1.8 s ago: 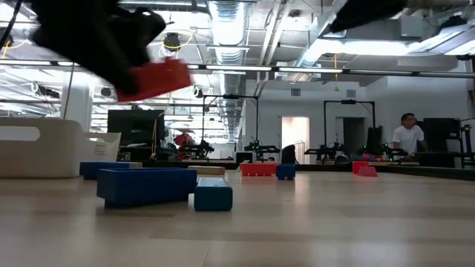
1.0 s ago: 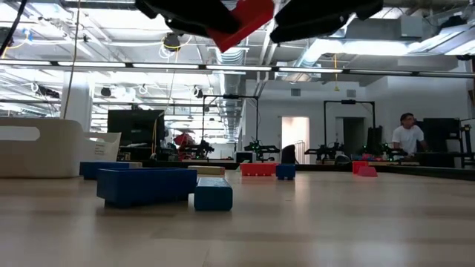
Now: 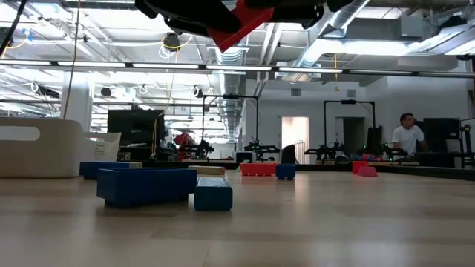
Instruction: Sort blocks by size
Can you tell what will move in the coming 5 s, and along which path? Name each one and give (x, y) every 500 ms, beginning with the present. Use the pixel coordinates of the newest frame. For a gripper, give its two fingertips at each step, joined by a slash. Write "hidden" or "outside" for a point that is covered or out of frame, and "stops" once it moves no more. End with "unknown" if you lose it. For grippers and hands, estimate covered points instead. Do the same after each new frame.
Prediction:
large red toy brick: (241, 20) (405, 37) hidden hidden hidden hidden hidden hidden hidden hidden hidden
small red toy brick: (360, 168) (360, 168) (360, 168) (360, 168) (360, 168) (360, 168) (360, 168) (360, 168) (360, 168) (358, 158) (324, 124)
robot's left gripper: (240, 35)/(239, 28) (209, 81)/(200, 79) (184, 102)/(171, 93) (180, 104)/(166, 95) (186, 102)/(174, 92) (208, 92)/(202, 80) (204, 103)/(196, 98) (201, 107)/(190, 104) (200, 107)/(189, 107) (200, 107)/(188, 108) (203, 105)/(196, 106)
robot's right gripper: (248, 3)/(247, 16) (372, 42)/(354, 53) outside outside outside (387, 118)/(396, 116) (361, 147)/(370, 144) (362, 164)/(370, 160) (363, 169)/(367, 165) (362, 160)/(364, 158) (330, 123)/(332, 124)

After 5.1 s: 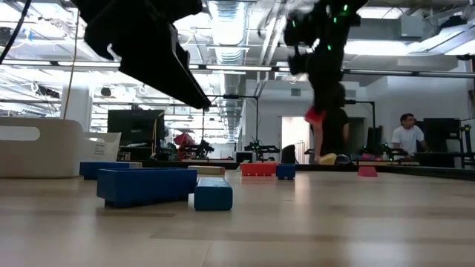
small red toy brick: (315, 116) (262, 89) (229, 70) (228, 69) (226, 71) hidden hidden hidden hidden hidden hidden
robot's left gripper: (208, 105)/(203, 106) (225, 102)/(228, 89) (231, 99)/(238, 85) (236, 98)/(241, 91) (237, 96)/(240, 93) (183, 91)/(184, 89) (88, 107)/(89, 107) (52, 137)/(51, 141) (78, 116)/(79, 118) (99, 104)/(99, 104) (136, 93)/(134, 85)
robot's right gripper: (316, 116)/(318, 117) (251, 72)/(249, 76) (229, 64)/(228, 68) (231, 65)/(231, 70) (242, 71)/(240, 78) (307, 92)/(301, 98) (344, 110)/(337, 113) outside/(438, 129) outside outside/(473, 139) (340, 147)/(335, 141)

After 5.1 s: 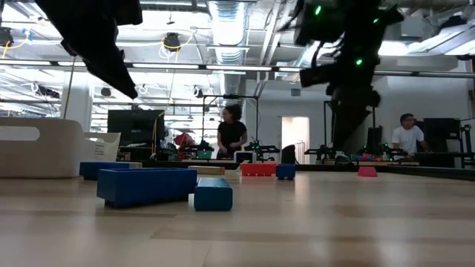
small red wedge block: (367, 171) (367, 171) (367, 171) (367, 171) (367, 171) (367, 171) (370, 172) (366, 173) (362, 173) (326, 153) (270, 119)
robot's left gripper: (136, 96)/(133, 88) (126, 117)/(117, 116) (164, 83)/(153, 99) (158, 90)/(145, 100) (163, 84)/(147, 88) (144, 99)/(125, 107) (139, 99)/(118, 105) (136, 98)/(114, 104) (133, 97)/(111, 103) (133, 98)/(111, 103) (140, 91)/(121, 99)
robot's right gripper: (337, 148)/(334, 141) (356, 156)/(367, 151) (357, 162)/(373, 159) (365, 158)/(380, 153) (374, 156)/(377, 149) (362, 166)/(365, 160) (358, 172)/(362, 169) (342, 151)/(345, 148) (363, 169)/(363, 163) (362, 177)/(360, 173) (352, 170)/(352, 168)

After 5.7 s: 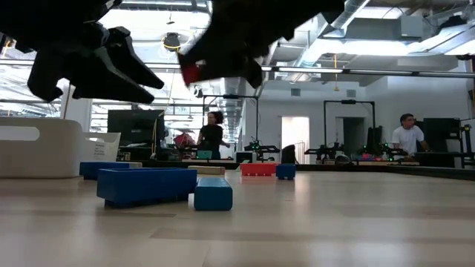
small red wedge block: (191, 70) (179, 50) (167, 30) (160, 19) (156, 25) (134, 38) (108, 47) hidden hidden hidden hidden
robot's left gripper: (162, 85)/(153, 99) (165, 67)/(153, 78) (178, 54)/(166, 45) (186, 46)/(178, 37) (184, 52)/(179, 47) (166, 60)/(163, 57) (95, 92)/(94, 89) (67, 114)/(65, 110) (94, 113)/(77, 110) (111, 149)/(87, 157) (112, 168)/(88, 175)
robot's right gripper: (187, 65)/(195, 80) (153, 28)/(163, 47) (151, 14)/(161, 30) (150, 11)/(160, 27) (149, 9)/(164, 33) (173, 28)/(188, 49) (193, 63)/(208, 81) (191, 58)/(206, 77) (183, 68)/(199, 86) (205, 98)/(218, 110) (235, 108)/(244, 115)

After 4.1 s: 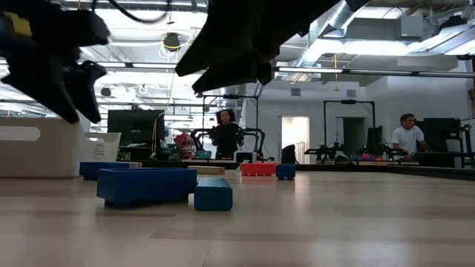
large blue toy brick: (105, 171) (103, 171) (102, 171) (99, 171) (127, 144) (158, 88) (174, 56) (181, 48) (181, 44) (183, 44) (316, 33)
robot's left gripper: (98, 121)/(79, 122) (113, 158)/(90, 166) (112, 171)/(87, 179) (106, 184)/(87, 191) (127, 165)/(116, 171) (177, 100)/(166, 92) (189, 68)/(177, 51) (197, 58)/(187, 37) (196, 51)/(185, 30) (204, 48)/(191, 22) (193, 80)/(172, 55)
robot's right gripper: (181, 70)/(197, 87) (220, 111)/(232, 120) (233, 105)/(243, 111) (249, 73)/(259, 81) (318, 79)/(323, 83) (260, 10)/(260, 16) (228, 12)/(223, 9) (202, 33)/(198, 17) (192, 36)/(189, 21) (192, 37)/(189, 29) (270, 55)/(263, 56)

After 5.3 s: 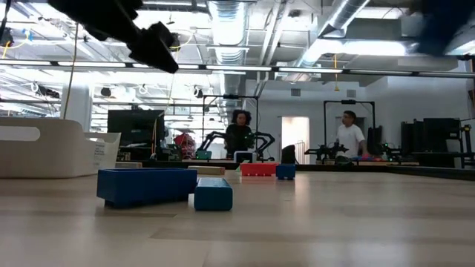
large blue toy brick: (146, 187) (146, 187) (146, 187) (148, 187) (148, 185) (147, 166) (165, 103) (191, 67) (213, 42) (233, 46) (250, 60)
robot's left gripper: (175, 70)/(143, 46) (150, 82)/(113, 66) (102, 125)/(50, 107) (161, 159)/(140, 163) (155, 195)/(136, 217) (143, 176)/(129, 187) (178, 102)/(172, 108) (201, 66)/(201, 73) (218, 38)/(220, 45) (228, 34)/(230, 39) (223, 47)/(224, 59)
robot's right gripper: outside/(444, 20) outside outside (455, 75)/(464, 83) (371, 76)/(379, 91) (380, 75)/(380, 89) (284, 50)/(299, 73) (224, 32)/(243, 59) (212, 25)/(230, 51) (213, 32)/(227, 51) (253, 55)/(260, 66)

